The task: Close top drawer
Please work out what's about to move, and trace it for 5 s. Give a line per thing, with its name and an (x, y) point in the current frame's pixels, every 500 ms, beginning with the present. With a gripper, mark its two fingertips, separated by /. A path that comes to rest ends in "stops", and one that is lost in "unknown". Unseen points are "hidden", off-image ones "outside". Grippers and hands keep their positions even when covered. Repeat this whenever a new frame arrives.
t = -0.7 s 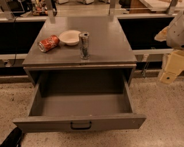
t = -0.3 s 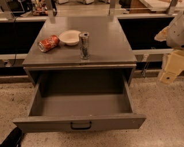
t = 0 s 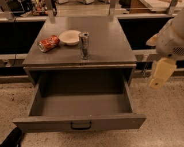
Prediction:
gray top drawer: (81, 101) (81, 101) (81, 101) (81, 101) (81, 101) (81, 101) (81, 101) (81, 101) (81, 101) (81, 97) (82, 91)
yellow two-finger gripper: (147, 43)/(152, 87) (127, 69)/(129, 107) (120, 88)/(119, 116) (119, 105)/(116, 119) (120, 114)/(117, 124) (121, 123)/(119, 133) (119, 130)/(117, 138) (115, 131)/(114, 136) (111, 127)/(110, 131) (109, 120)/(109, 123) (109, 109)/(108, 112)

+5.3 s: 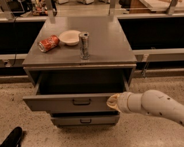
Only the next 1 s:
gray top drawer: (82, 86) (82, 82) (82, 77)
yellow two-finger gripper: (108, 101)/(108, 104) (106, 95)/(105, 97) (103, 89)/(103, 91)

